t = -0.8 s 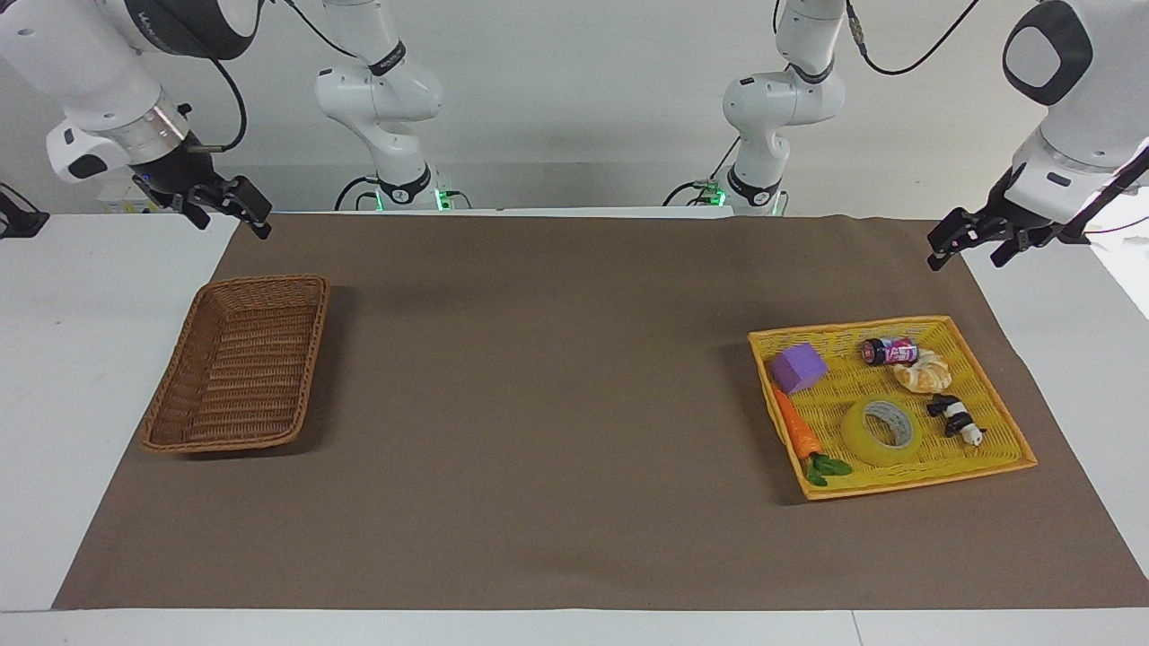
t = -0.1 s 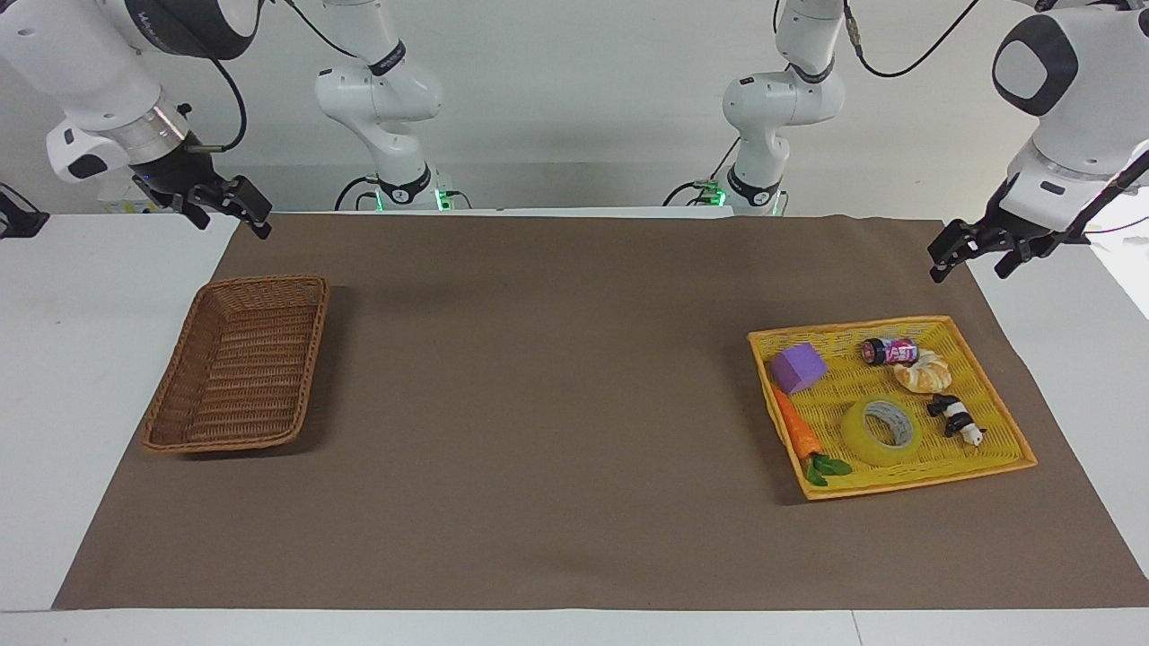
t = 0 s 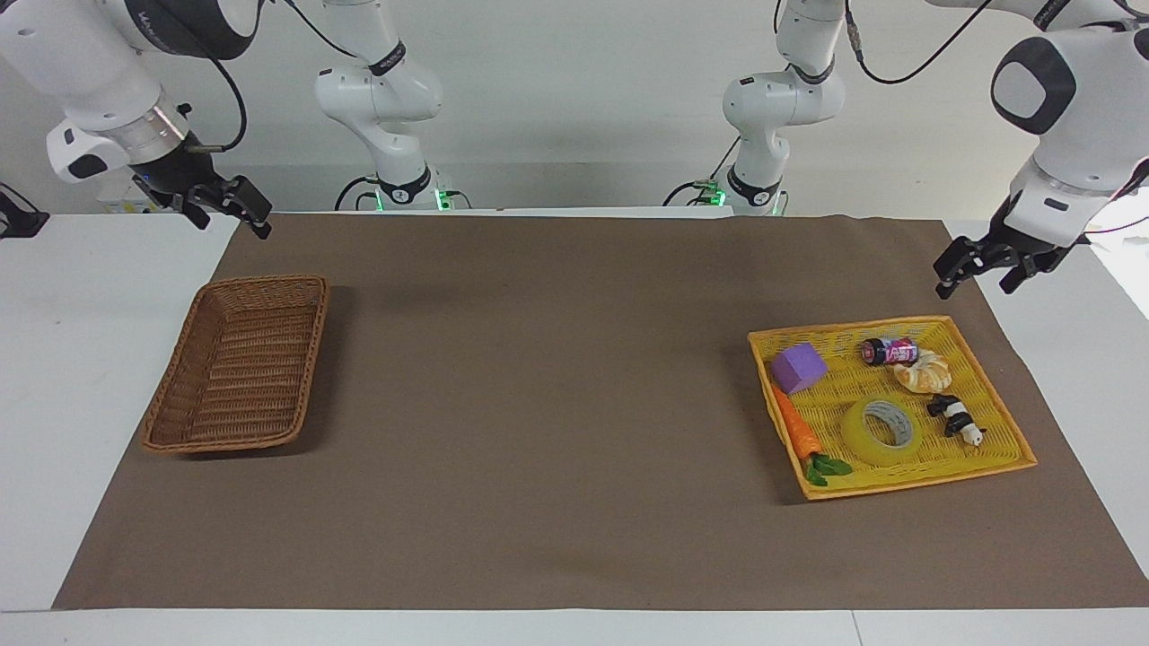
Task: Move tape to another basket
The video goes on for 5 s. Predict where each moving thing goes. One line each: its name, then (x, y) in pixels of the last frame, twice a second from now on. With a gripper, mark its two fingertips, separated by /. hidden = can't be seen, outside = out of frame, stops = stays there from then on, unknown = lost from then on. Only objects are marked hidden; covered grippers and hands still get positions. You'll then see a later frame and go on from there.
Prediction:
yellow tape roll: (880, 431) (880, 431) (880, 431) (880, 431) (874, 431) (868, 404) (672, 334) (600, 311) stops
robot's left gripper: (946, 295)/(1005, 289) (930, 397)/(976, 384) (914, 422)/(953, 409) (884, 431)/(919, 420) (881, 433)/(893, 429) (903, 412)/(914, 409) (659, 339)/(671, 336) (618, 320)/(631, 319) stops
robot's right gripper: (207, 224)/(263, 233) (207, 224)/(263, 233) (207, 224)/(263, 233) (207, 224)/(263, 233) (207, 224)/(263, 233) (208, 223)/(264, 232) (250, 234)/(303, 227) (428, 299)/(452, 279) (546, 315)/(553, 299) (568, 311)/(578, 296) (576, 311)/(583, 301)

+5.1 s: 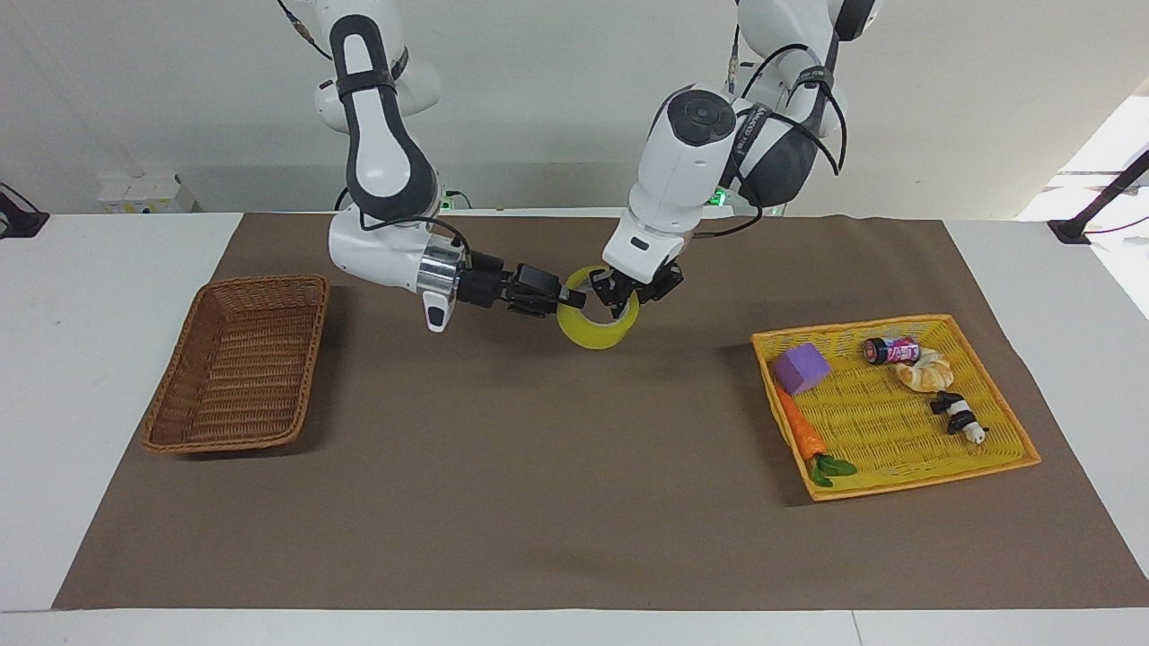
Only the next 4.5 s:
yellow tape roll: (596, 307) (589, 316) (478, 332) (284, 327) (254, 339) (264, 345) (263, 348) (252, 356) stops
robot's left gripper: (616, 317)/(629, 315) (606, 300)/(643, 296) (821, 246)/(872, 230) (953, 244)/(1001, 224) (950, 246)/(999, 227) (974, 218)/(1025, 199) (970, 216)/(1022, 199) (954, 217)/(1005, 200) stops
robot's right gripper: (576, 311)/(583, 301) (573, 313)/(579, 303) (473, 324)/(480, 313) (273, 319)/(281, 307) (240, 334)/(249, 320) (253, 342)/(263, 329) (250, 344)/(264, 330) (219, 358)/(252, 334) (176, 324)/(233, 305) (194, 259)/(256, 252)

